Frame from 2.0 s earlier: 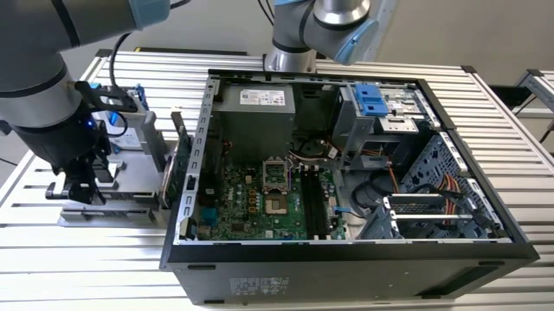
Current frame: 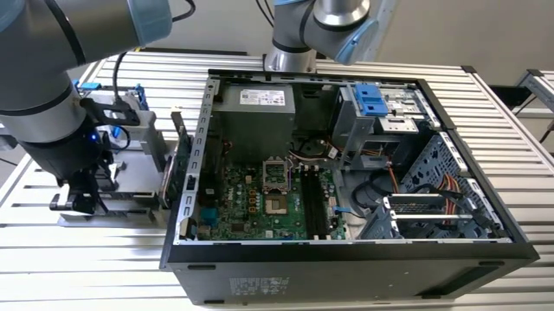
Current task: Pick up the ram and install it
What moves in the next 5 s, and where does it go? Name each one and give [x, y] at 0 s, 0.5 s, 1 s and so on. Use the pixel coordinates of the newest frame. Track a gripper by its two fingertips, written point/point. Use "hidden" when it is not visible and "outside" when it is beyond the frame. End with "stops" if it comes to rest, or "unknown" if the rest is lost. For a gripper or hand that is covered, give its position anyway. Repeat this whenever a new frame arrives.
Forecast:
gripper: [110, 175]/[94, 221] [111, 176]/[94, 223] [111, 178]/[95, 224] [113, 180]/[96, 226] [114, 182]/[98, 227] [115, 184]/[99, 229] stops

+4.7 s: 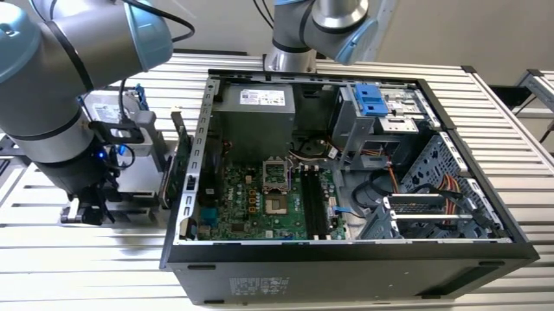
gripper: [117, 187]/[101, 232] [117, 187]/[102, 232] [117, 187]/[102, 232] [117, 187]/[102, 232] [112, 212]/[112, 212] stops

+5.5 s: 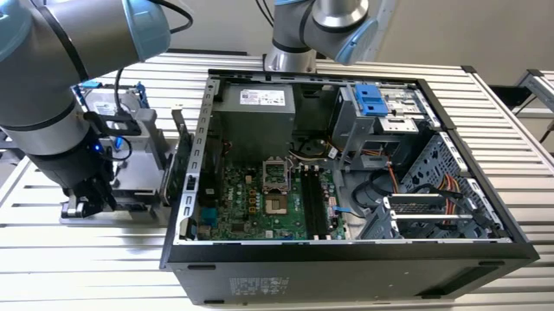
RAM stick: [103, 206] [102, 205] [101, 204] [100, 202] [99, 201] stops
gripper: [109, 208]/[109, 208] [109, 207]/[109, 207] [108, 206]/[108, 206] [107, 204]/[107, 204] [106, 203]/[106, 203] [104, 201]/[104, 201] stops

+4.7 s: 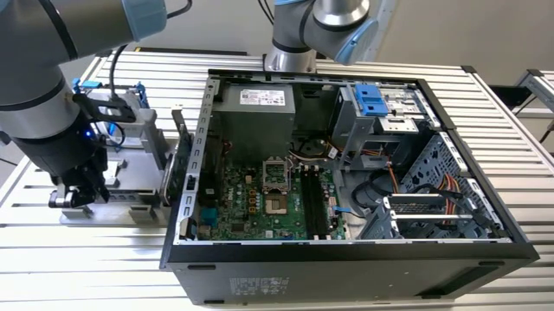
RAM stick: [95, 198] [95, 198] [95, 198] [95, 197] [94, 196] [92, 194] [90, 192] [89, 190] [87, 188] [85, 185] [83, 183]
gripper: [102, 199]/[102, 199] [102, 199]/[102, 199] [102, 199]/[102, 199] [102, 199]/[102, 199] [101, 198]/[101, 198] [100, 196]/[100, 196] [98, 194]/[98, 194] [97, 192]/[97, 192] [95, 190]/[95, 190] [93, 187]/[93, 187] [91, 184]/[91, 184]

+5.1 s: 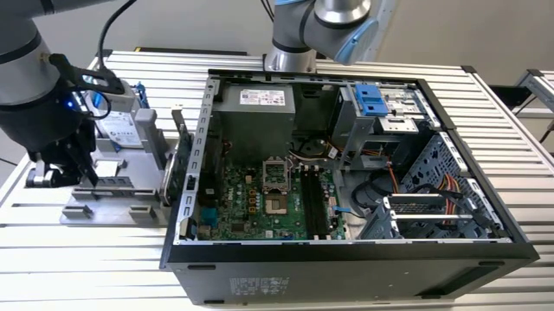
RAM stick: [83, 182] [81, 179] [79, 177] [77, 174] [76, 171] [74, 168] [72, 165] [70, 162] [68, 158] [66, 156] [64, 152]
gripper: [91, 183]/[91, 183] [89, 181]/[89, 181] [87, 178]/[87, 178] [85, 176]/[85, 176] [84, 173]/[84, 173] [81, 170]/[81, 170] [79, 167]/[79, 167] [76, 163]/[76, 163] [75, 160]/[75, 160] [73, 157]/[73, 157] [71, 154]/[71, 154]

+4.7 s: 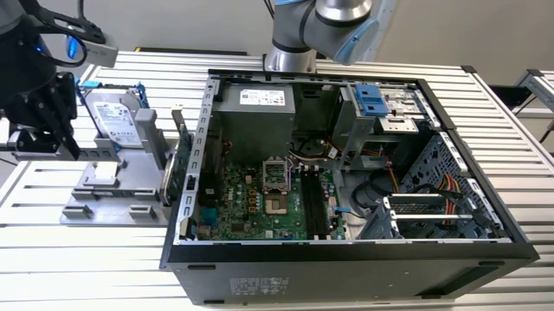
RAM stick: [65, 155] [63, 151] [60, 147] [58, 143] [55, 138] [52, 133] [51, 130] [53, 130] [55, 130] [60, 131] [64, 131]
gripper: [72, 156]/[72, 156] [70, 153]/[70, 153] [67, 148]/[67, 148] [65, 145]/[65, 145] [62, 140]/[62, 140] [56, 132]/[56, 132] [56, 132]/[56, 132] [58, 132]/[58, 132] [62, 132]/[62, 132] [66, 132]/[66, 132] [70, 132]/[70, 132]

